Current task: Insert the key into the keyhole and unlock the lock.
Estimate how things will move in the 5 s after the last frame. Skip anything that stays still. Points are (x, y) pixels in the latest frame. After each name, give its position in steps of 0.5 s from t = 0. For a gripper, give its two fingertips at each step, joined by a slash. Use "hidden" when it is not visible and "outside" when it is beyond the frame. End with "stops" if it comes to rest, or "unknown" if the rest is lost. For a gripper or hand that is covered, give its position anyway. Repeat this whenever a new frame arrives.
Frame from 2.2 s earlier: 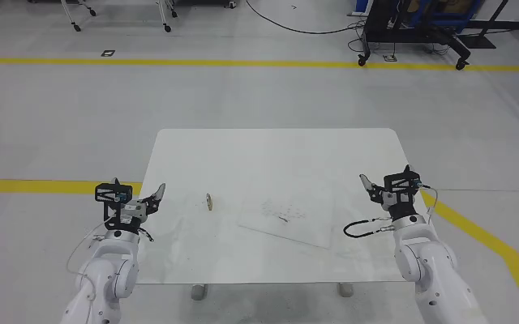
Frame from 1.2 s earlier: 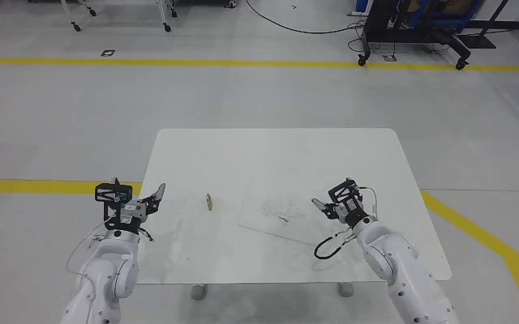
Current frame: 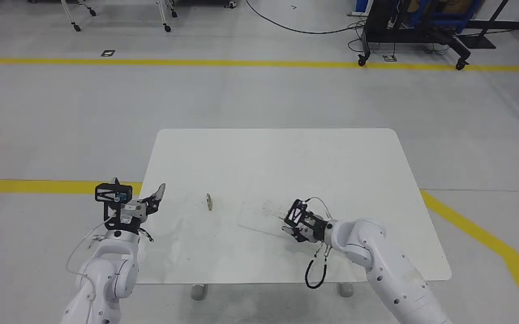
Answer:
small metal key: (283, 219) hidden hidden hidden hidden hidden (276, 199) (259, 206) (253, 206) (249, 205) (248, 206)
robot's left gripper: (117, 180)/(170, 186) (117, 180)/(170, 186) (117, 180)/(170, 186) (117, 180)/(170, 186) (117, 180)/(170, 186) (164, 175)/(195, 178) (194, 172)/(211, 171) (230, 189)/(225, 183) (243, 199)/(242, 200) (246, 204)/(247, 206) (248, 205)/(248, 206)
robot's right gripper: (281, 230)/(291, 213) (280, 222)/(285, 213) (281, 217)/(281, 217) (288, 205)/(288, 205) (307, 195)/(307, 194) (293, 197)/(294, 196) (286, 195)/(286, 194) (258, 208)/(258, 207) (253, 204)/(253, 204) (251, 204)/(250, 204) (248, 206)/(248, 206)

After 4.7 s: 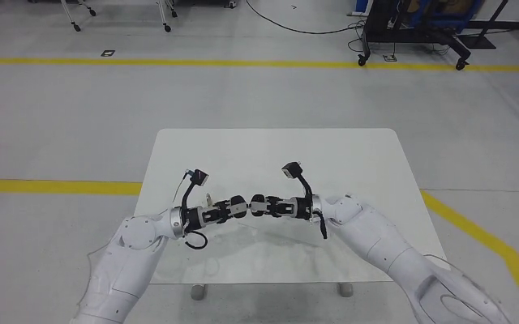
small metal key: (248, 206) (248, 206) (248, 202) (248, 201) (248, 199) (256, 195) (268, 189) (281, 182) (287, 180) stops
robot's left gripper: (247, 204)/(248, 206) (249, 206)/(249, 206) (247, 202)/(247, 202) (243, 190)/(243, 190) (246, 195)/(246, 195) (247, 197)/(247, 197) (246, 197)/(246, 197) (226, 176)/(228, 178) (199, 164)/(204, 162) (180, 174)/(220, 195) (192, 185)/(220, 199)
robot's right gripper: (249, 205)/(249, 205) (248, 206)/(248, 206) (252, 202)/(250, 200) (260, 204)/(253, 197) (253, 202)/(252, 198) (251, 201)/(250, 198) (248, 199)/(248, 199) (263, 191)/(263, 191) (291, 180)/(291, 180) stops

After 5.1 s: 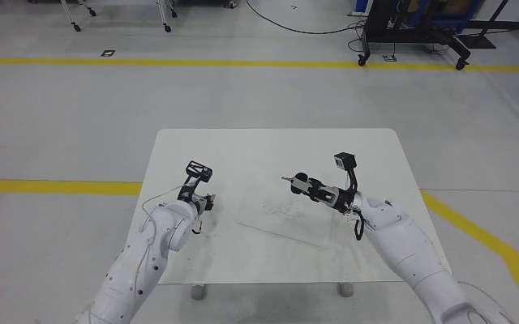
small metal key: (288, 179) (288, 179) (288, 179) (288, 179) (288, 179) (288, 179) (288, 179) (288, 179) (287, 179) (278, 176) (254, 168)
brass padlock: (209, 202) (210, 202) (211, 201) (213, 200) (214, 200) (214, 200) (215, 199) (217, 188) (219, 177) (224, 176) (225, 174)
robot's left gripper: (195, 187)/(219, 198) (202, 192)/(219, 200) (209, 200)/(210, 200) (213, 197)/(214, 198) (213, 198)/(217, 200) (211, 192)/(221, 198) (217, 195)/(218, 195) (212, 193)/(213, 193) (222, 174)/(223, 174) (224, 171)/(224, 171) (220, 168)/(220, 167)
robot's right gripper: (291, 180)/(291, 180) (291, 180)/(291, 180) (291, 180)/(291, 180) (291, 180)/(291, 180) (291, 180)/(291, 180) (291, 180)/(291, 180) (291, 180)/(291, 180) (291, 180)/(291, 180) (291, 180)/(291, 180) (279, 181)/(279, 181) (254, 171)/(254, 171)

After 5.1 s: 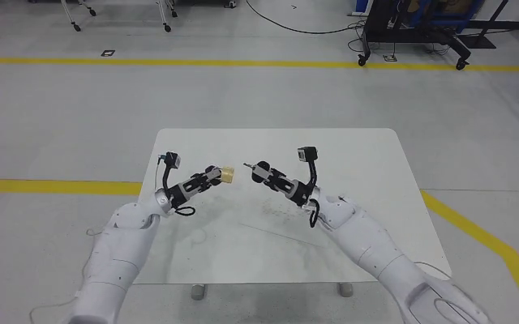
small metal key: (249, 166) (242, 158) (230, 162) (229, 160) (243, 168) (244, 168) (245, 169) (245, 172) (244, 176) (250, 176) (256, 176)
brass padlock: (225, 174) (232, 181) (223, 181) (210, 178) (225, 168) (225, 167) (225, 166) (226, 169) (229, 175) (233, 177) (236, 179)
robot's left gripper: (221, 170)/(221, 170) (229, 177)/(228, 177) (223, 174)/(222, 174) (215, 169)/(215, 169) (229, 160)/(229, 160) (229, 157)/(229, 156) (229, 157)/(229, 156) (229, 157)/(229, 156) (234, 170)/(234, 170) (235, 168)/(235, 167) (243, 174)/(243, 174)
robot's right gripper: (253, 167)/(253, 167) (245, 159)/(245, 159) (233, 164)/(233, 164) (232, 161)/(232, 161) (246, 169)/(246, 169) (249, 171)/(249, 171) (249, 171)/(249, 171) (248, 171)/(248, 171) (244, 185)/(245, 184) (248, 185)/(248, 185) (259, 181)/(259, 180)

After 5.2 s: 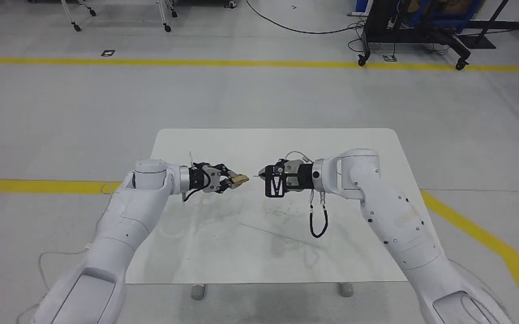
small metal key: (259, 176) (257, 178) (254, 181) (252, 184) stops
robot's left gripper: (244, 176)/(244, 176) (248, 178)/(248, 178) (253, 182)/(253, 181) stops
robot's right gripper: (260, 177)/(260, 177) (259, 177)/(259, 177) (255, 180)/(255, 180) (256, 187)/(256, 186) (254, 187)/(254, 187) (256, 183)/(256, 182) (258, 186)/(258, 186) (257, 189)/(257, 188) (258, 188)/(258, 187) (257, 188)/(257, 187) (253, 190)/(252, 188)

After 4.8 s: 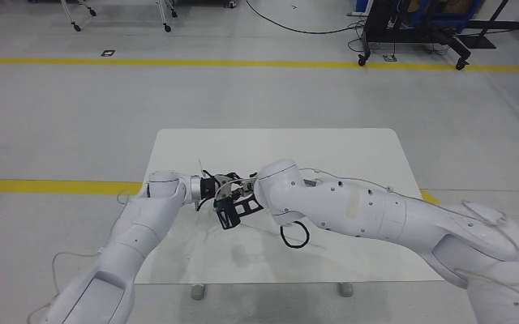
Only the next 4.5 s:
brass padlock: (246, 186) (245, 184) (243, 180) (243, 177) (241, 174) (238, 171) (234, 168) stops
robot's left gripper: (257, 184)/(257, 184) (255, 181)/(255, 181) (251, 176)/(251, 175) (249, 172)/(249, 171) (251, 172)/(250, 172) (251, 174)/(251, 174) (243, 163)/(243, 162) (237, 156)/(237, 155) (238, 158)/(238, 158) (239, 159)/(239, 159)
robot's right gripper: (254, 190)/(254, 190) (259, 203)/(247, 167) (257, 210)/(244, 160) (247, 204)/(246, 158) (243, 196)/(243, 196) (245, 189)/(245, 189) (238, 195)/(237, 178) (244, 202)/(249, 153) (242, 179)/(248, 159) (243, 178)/(247, 166)

